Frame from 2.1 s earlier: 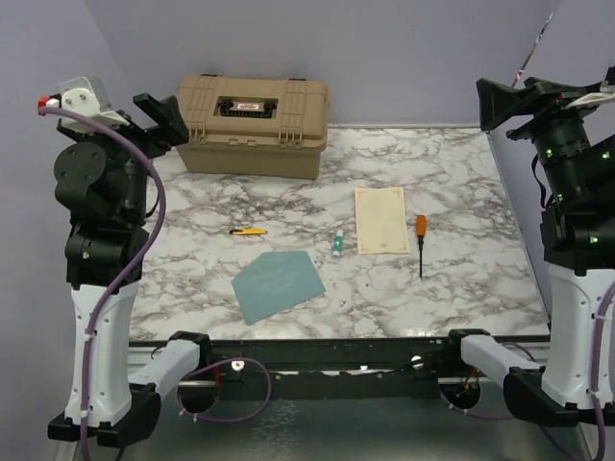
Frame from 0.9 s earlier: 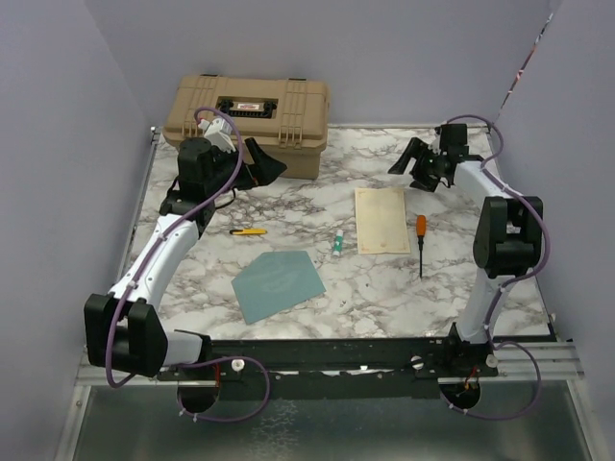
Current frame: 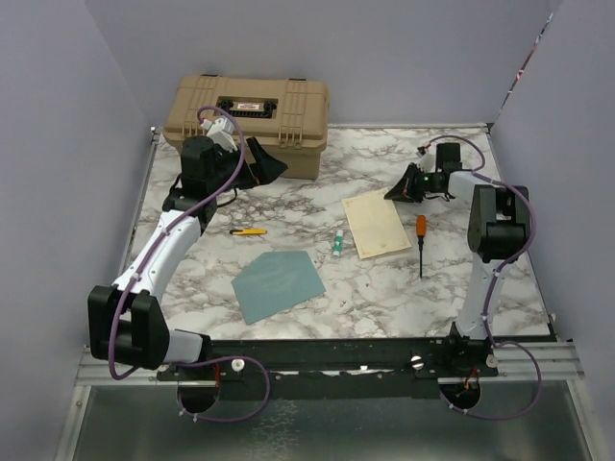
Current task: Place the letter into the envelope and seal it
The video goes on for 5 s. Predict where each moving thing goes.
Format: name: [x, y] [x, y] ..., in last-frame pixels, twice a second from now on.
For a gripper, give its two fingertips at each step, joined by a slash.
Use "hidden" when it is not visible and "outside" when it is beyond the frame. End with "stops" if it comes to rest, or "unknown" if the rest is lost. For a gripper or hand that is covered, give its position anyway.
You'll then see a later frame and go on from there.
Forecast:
cream paper letter: [377, 224] [391, 176] [385, 163] [385, 149] [387, 141] [379, 148] [366, 161] [360, 167] [360, 173] [363, 169] [369, 156]
robot's left gripper: [262, 170]/[286, 165] [258, 163]/[283, 157] [292, 148]/[312, 142] [341, 146]/[354, 152] [359, 156]/[359, 156] [361, 151]/[361, 151] [352, 142]/[352, 142] [358, 154]/[358, 154] [360, 154]/[360, 154] [323, 143]/[333, 151] [252, 143]/[285, 143]
robot's right gripper: [386, 197]/[386, 197] [405, 145]/[405, 145] [414, 129]/[414, 129] [425, 111]/[425, 111] [428, 109]/[428, 109] [415, 136]/[416, 128] [408, 164]/[410, 145] [395, 160]/[400, 145] [386, 183]/[384, 178] [386, 177]/[386, 177] [383, 162]/[383, 162]

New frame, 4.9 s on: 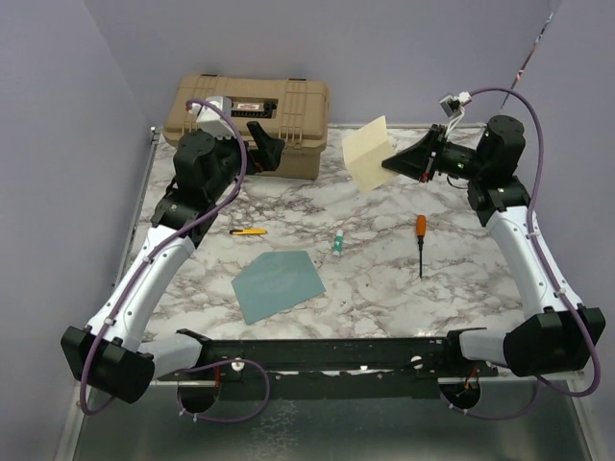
cream paper letter: [370, 155] [367, 159] [366, 163] [369, 168] [372, 182] [373, 183] [369, 170] [374, 153] [372, 173] [366, 207] [358, 230]
robot's left gripper: [250, 142]/[284, 141] [334, 157]/[356, 176] [352, 167]/[366, 187] [344, 162]/[363, 184] [359, 171]/[367, 185] [367, 185]/[367, 185] [363, 174]/[363, 174] [366, 154]/[366, 154] [366, 152]/[367, 152] [295, 215]/[326, 210] [252, 286]/[284, 276]
robot's right gripper: [383, 162]/[383, 162] [381, 167]/[381, 167] [383, 168]/[383, 168] [383, 170]/[383, 170] [382, 177]/[382, 177] [382, 176]/[382, 176] [382, 159]/[388, 151] [386, 150]/[384, 149] [378, 146]/[378, 146] [376, 178]/[376, 178] [366, 227]/[366, 227]

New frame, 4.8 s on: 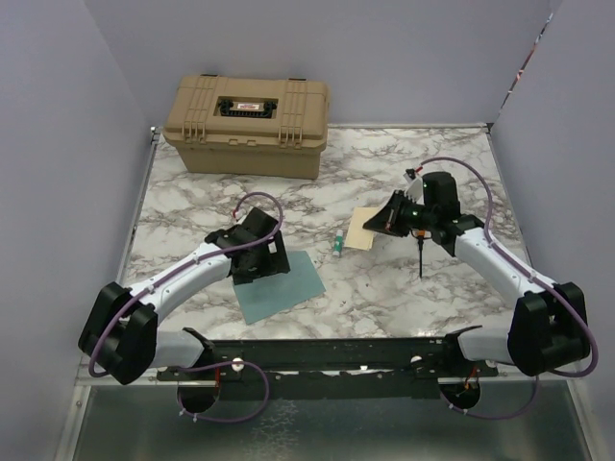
cream paper letter: [362, 229] [348, 232] [333, 235] [326, 229] [306, 211] [281, 205] [281, 208] [292, 224] [307, 245] [321, 258] [321, 253]
teal envelope: [277, 285] [276, 284] [275, 283] [269, 269] [264, 259] [264, 259] [265, 262] [265, 270] [269, 277] stops
robot's left gripper: [254, 279]/[286, 271] [261, 307]/[290, 296] [266, 315]/[285, 306] [253, 280]/[273, 273] [254, 278]/[270, 272] [234, 291]/[252, 281] [259, 292]/[274, 288] [251, 306]/[269, 301] [245, 297]/[264, 291] [259, 273]/[279, 269] [248, 269]/[278, 260]
robot's right gripper: [366, 224]/[366, 224] [357, 232]/[357, 232] [331, 233]/[331, 233] [331, 229]/[331, 229] [307, 205]/[307, 205] [281, 202]/[281, 202] [282, 206]/[282, 206] [296, 224]/[296, 224] [306, 243]/[306, 243] [320, 258]/[320, 258] [322, 247]/[322, 247]

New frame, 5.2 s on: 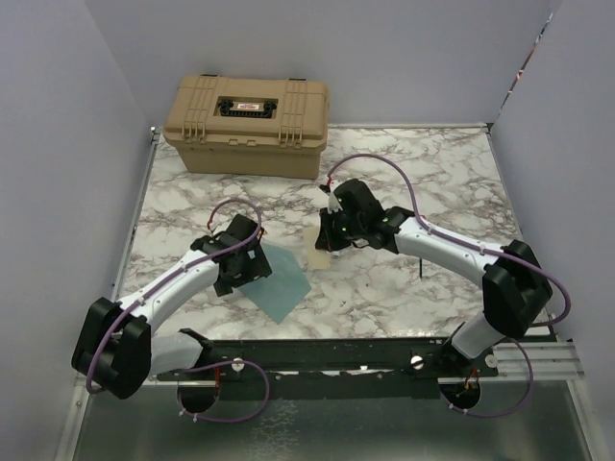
cream paper letter: [317, 248] [312, 249] [313, 260] [305, 262] [303, 262] [304, 262] [307, 263] [306, 265] [306, 266] [306, 268] hidden
teal envelope: [271, 279] [275, 276] [286, 272] [287, 272] [292, 271] [295, 270] stops
robot's left gripper: [234, 289]/[265, 275] [246, 285]/[272, 271] [256, 268]/[281, 259] [258, 275]/[275, 268] [264, 275]/[279, 267] [266, 274]/[281, 267] [266, 274]/[280, 267] [269, 274]/[283, 267] stops
robot's right gripper: [317, 245]/[317, 245] [313, 246]/[313, 246] [315, 257]/[315, 257] [307, 261]/[307, 261] [302, 259]/[302, 259] [303, 260]/[306, 260] [309, 255]/[317, 254] [309, 260]/[314, 260] [302, 261]/[306, 261] [296, 261]/[301, 261] [298, 257]/[304, 258]

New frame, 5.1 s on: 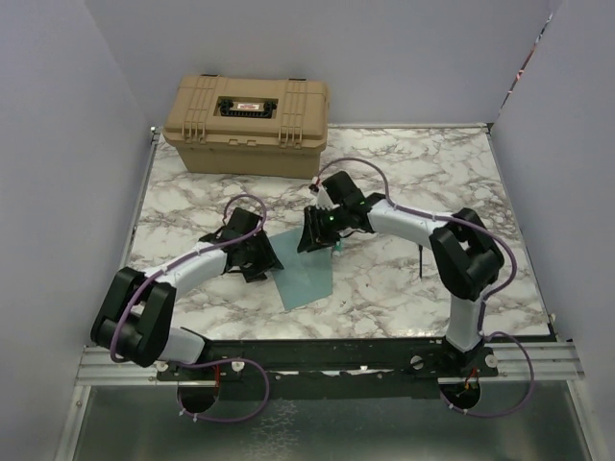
green and white glue stick: [337, 243] [337, 243] [337, 243] [341, 242] [348, 229] [331, 187] [330, 191] [329, 201] [327, 209] [318, 220] [318, 217]
robot's left gripper: [267, 276]/[282, 267] [235, 242]/[265, 227] [230, 233]/[260, 219] [232, 231]/[263, 218] [254, 222]/[282, 210] [325, 204]/[344, 199] [338, 202]/[341, 201] [335, 213]/[338, 215] [334, 215]/[336, 217] [323, 231]/[326, 233] [321, 227]/[324, 229]
robot's right gripper: [300, 249]/[307, 249] [336, 225]/[353, 227] [335, 233]/[349, 234] [339, 235]/[347, 236] [347, 218]/[351, 219] [330, 176]/[333, 178] [327, 179]/[333, 182] [326, 193]/[333, 194] [332, 196]/[334, 197] [362, 165]/[365, 166] [386, 214]/[390, 214]

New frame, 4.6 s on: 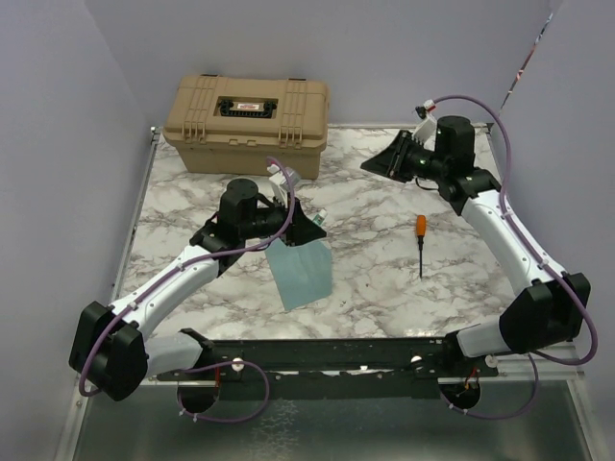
green and white glue stick: [318, 220] [318, 216] [318, 212] [319, 202] [318, 186] [318, 177] [320, 171] [319, 175] [319, 182] [320, 186] [314, 178]
robot's left gripper: [323, 230]/[326, 232] [321, 227]/[324, 229] [322, 229]/[325, 230] [326, 214]/[329, 216] [324, 198]/[327, 200] [326, 187]/[329, 188] [330, 180]/[333, 181] [330, 183]/[333, 184] [317, 186]/[328, 191] [321, 193]/[324, 194] [318, 187]/[319, 187]
robot's right gripper: [365, 166]/[368, 167] [386, 212]/[390, 212] [378, 216]/[382, 216] [376, 220]/[383, 220] [371, 211]/[387, 210] [341, 166]/[357, 166] [323, 169]/[326, 170] [319, 168]/[320, 168] [321, 173]/[321, 172] [318, 179]/[319, 179] [323, 182]/[328, 178]

